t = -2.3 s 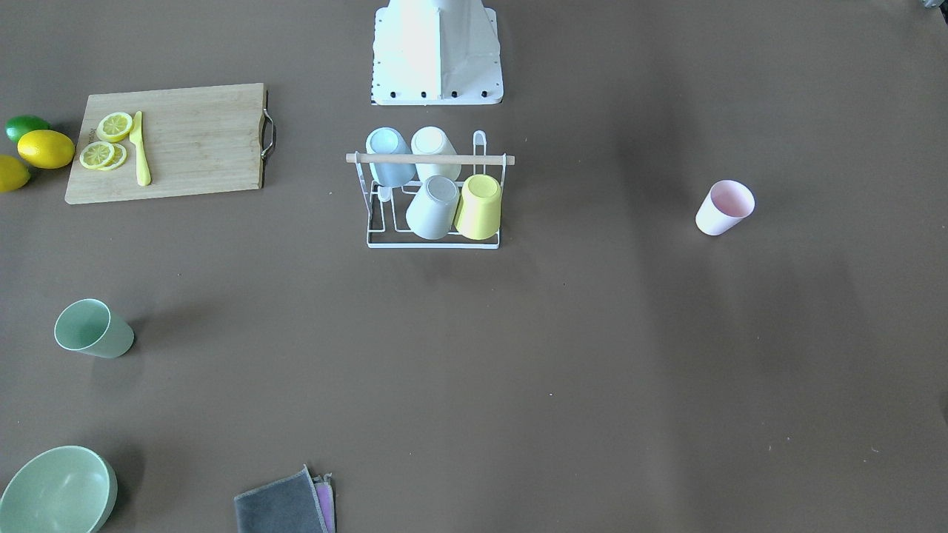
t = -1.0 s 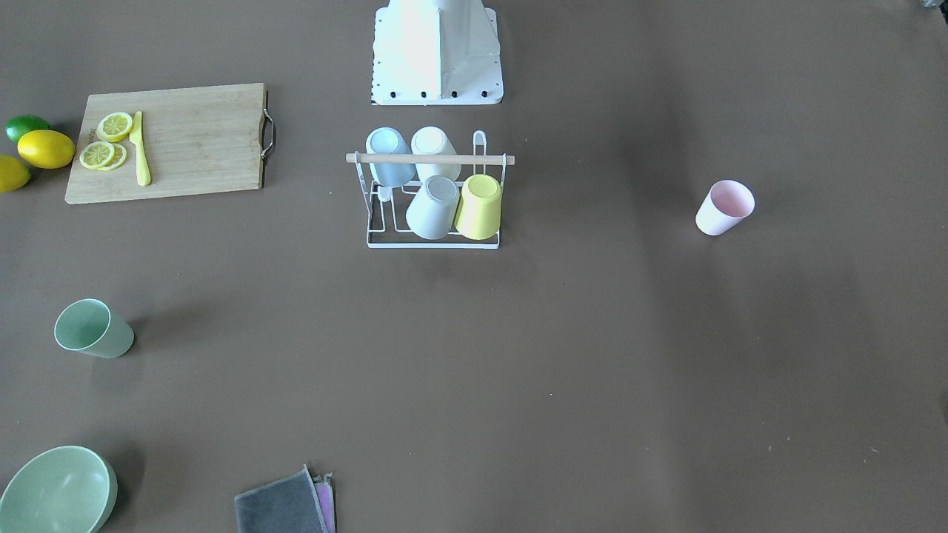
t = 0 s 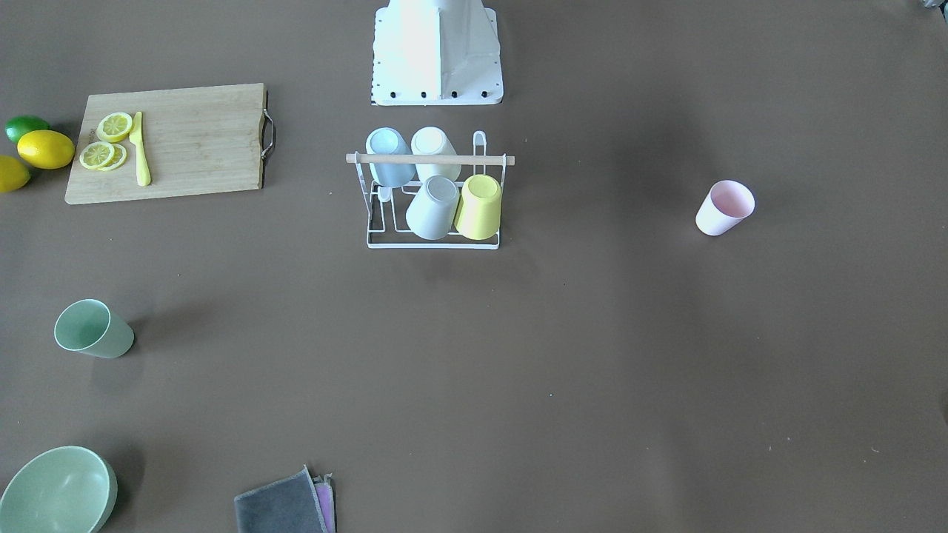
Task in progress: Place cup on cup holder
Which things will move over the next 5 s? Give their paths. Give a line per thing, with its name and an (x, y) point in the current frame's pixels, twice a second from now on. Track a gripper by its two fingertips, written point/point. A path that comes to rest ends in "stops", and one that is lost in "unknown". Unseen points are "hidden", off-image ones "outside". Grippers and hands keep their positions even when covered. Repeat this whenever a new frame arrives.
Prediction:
robot's left gripper: outside outside/(884, 213) (858, 225)/(796, 197) (804, 205)/(758, 173) (782, 199)/(744, 165) (750, 209)/(724, 167) (727, 233)/(711, 189) (710, 233)/(697, 189) (700, 225)/(690, 182) (704, 218)/(694, 175) (723, 224)/(713, 180)
robot's right gripper: outside outside outside outside outside (67, 223)/outside (79, 240)/outside (97, 259)/(21, 290) (105, 273)/(35, 308) (108, 281)/(43, 318) (111, 291)/(48, 331)

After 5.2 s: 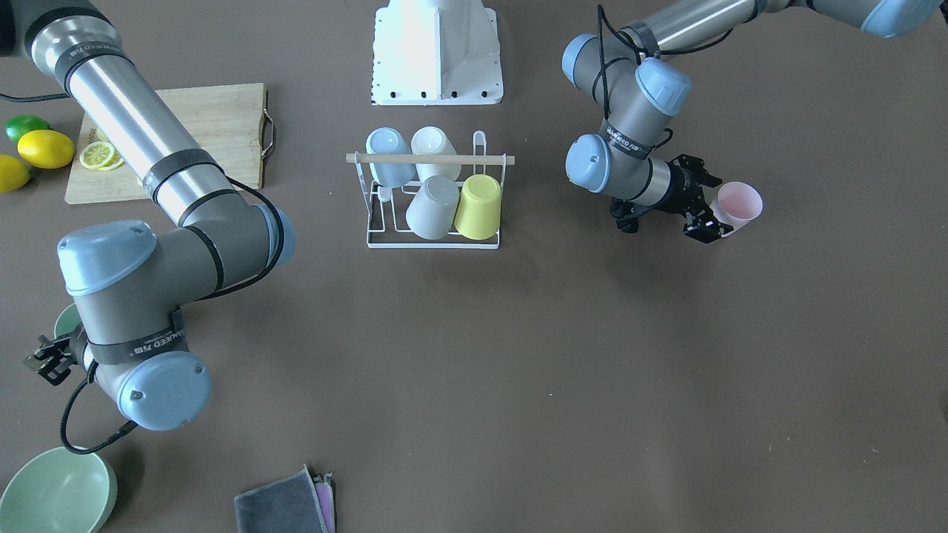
robot's left gripper: (728, 227)/(719, 184) (740, 228)/(731, 185) (744, 228)/(735, 185) (744, 231)/(735, 188) (745, 231)/(736, 188) (751, 232)/(742, 189) (752, 232)/(743, 189) (754, 233)/(745, 192) (754, 229)/(748, 198) (757, 223)/(751, 191) (756, 216)/(750, 184)
robot's right gripper: (112, 296)/(50, 338) (118, 307)/(65, 355) (117, 312)/(69, 361) (115, 313)/(69, 362) (119, 311)/(75, 360) (115, 311)/(74, 360) (116, 309)/(77, 358) (120, 308)/(82, 357) (126, 309)/(95, 350) (124, 310)/(98, 347) (116, 305)/(90, 343)

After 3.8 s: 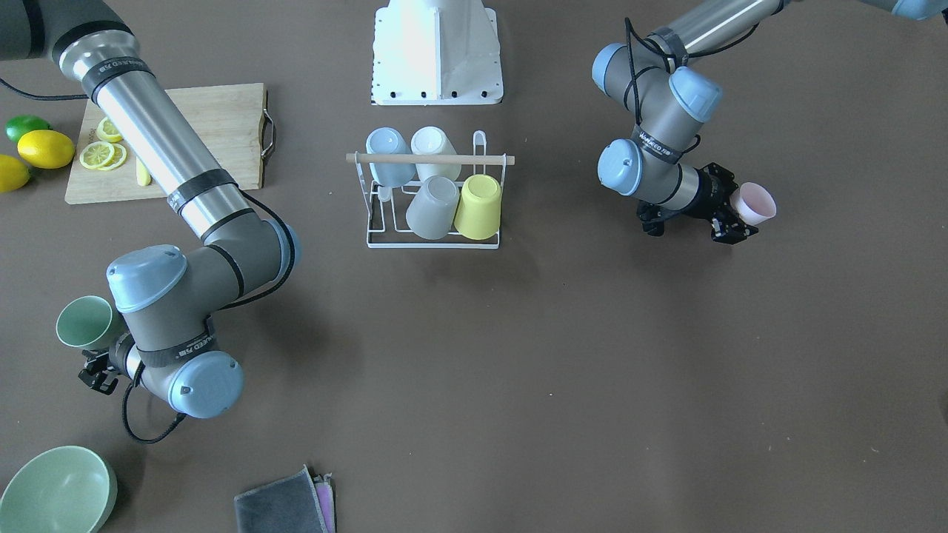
pink cup: (747, 207) (746, 202) (745, 196) (744, 191) (751, 198) (758, 206) (747, 212) (722, 219) (696, 225) (669, 196) (654, 163)
mint green cup: (95, 326) (90, 325) (85, 324) (80, 323) (112, 341) (143, 359) (173, 364) (201, 359) (229, 353) (295, 315) (330, 274)
robot's left gripper: (754, 232)/(747, 194) (753, 227)/(748, 195) (759, 218)/(753, 186) (755, 215)/(748, 183) (764, 207)/(748, 179) (781, 223)/(752, 199) (799, 237)/(755, 218) (782, 259)/(733, 244) (717, 266)/(676, 242) (674, 235)/(638, 206) (648, 206)/(617, 175)
robot's right gripper: (124, 310)/(91, 352) (126, 309)/(98, 349) (121, 307)/(96, 345) (113, 314)/(85, 352) (132, 342)/(97, 379) (168, 349)/(131, 387) (187, 353)/(148, 390) (203, 357)/(162, 392) (247, 343)/(209, 382) (318, 300)/(286, 341) (359, 249)/(330, 291)

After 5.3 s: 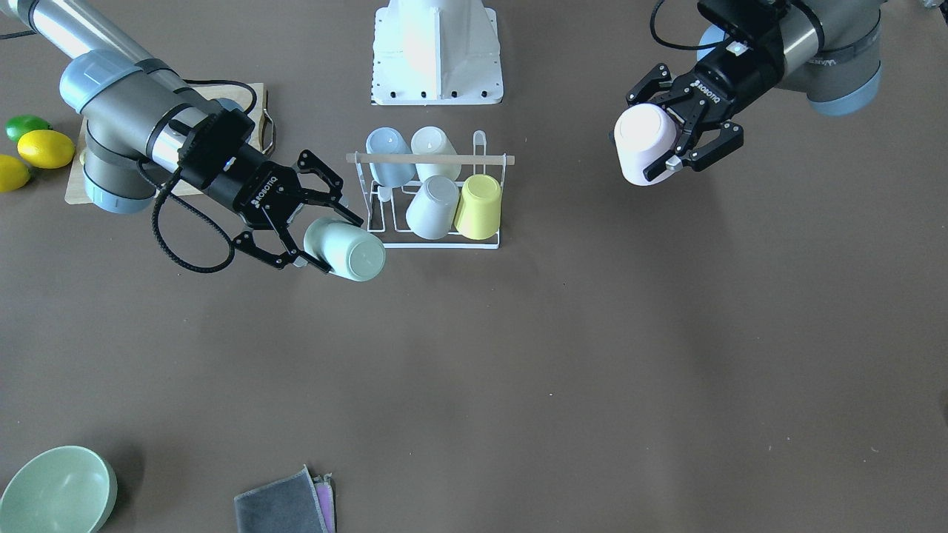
pink cup: (647, 144) (584, 130) (524, 117) (502, 113) (480, 109) (472, 111) (472, 114) (472, 117) (471, 119) (474, 136) (477, 152)
mint green cup: (344, 249) (358, 227) (372, 206) (378, 198) (384, 190) (389, 184) (388, 181) (383, 179) (377, 177) (380, 192) (384, 207)
robot's left gripper: (640, 180)/(609, 147) (590, 152)/(566, 118) (504, 143)/(489, 108) (464, 126)/(453, 95) (458, 129)/(450, 100) (457, 133)/(449, 103) (457, 136)/(450, 107) (457, 139)/(449, 110) (456, 142)/(448, 113) (457, 144)/(449, 112) (462, 142)/(450, 102)
robot's right gripper: (364, 228)/(334, 271) (388, 211)/(359, 249) (392, 185)/(363, 220) (395, 178)/(366, 210) (399, 172)/(371, 203) (409, 164)/(382, 195) (406, 163)/(380, 194) (405, 162)/(380, 193) (395, 156)/(369, 188) (384, 147)/(349, 189) (342, 143)/(310, 187)

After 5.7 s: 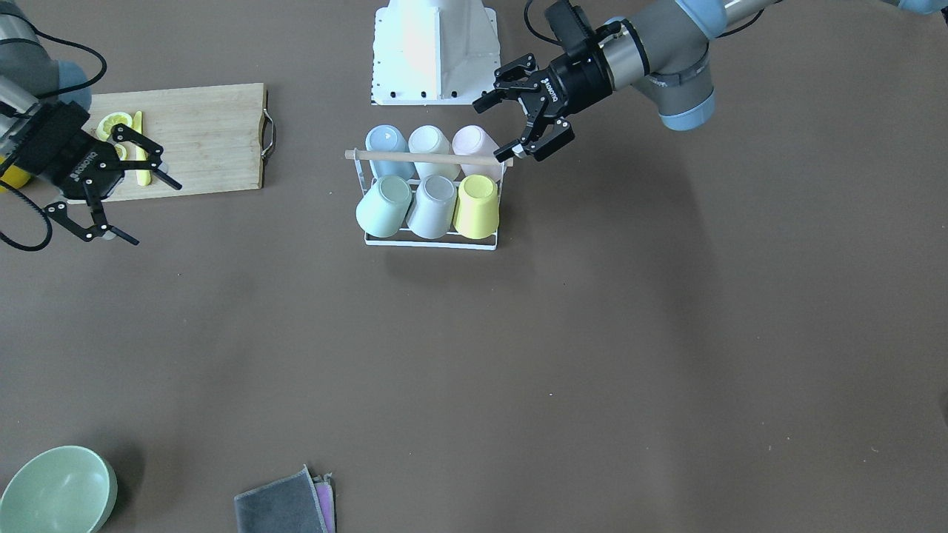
robot's left gripper: (492, 159)/(473, 114) (564, 203)/(534, 159) (685, 235)/(640, 205) (749, 222)/(698, 198) (827, 186)/(770, 169) (941, 187)/(877, 184) outside outside outside outside outside
robot's right gripper: (177, 193)/(138, 243) (41, 221)/outside outside outside outside outside outside outside stops

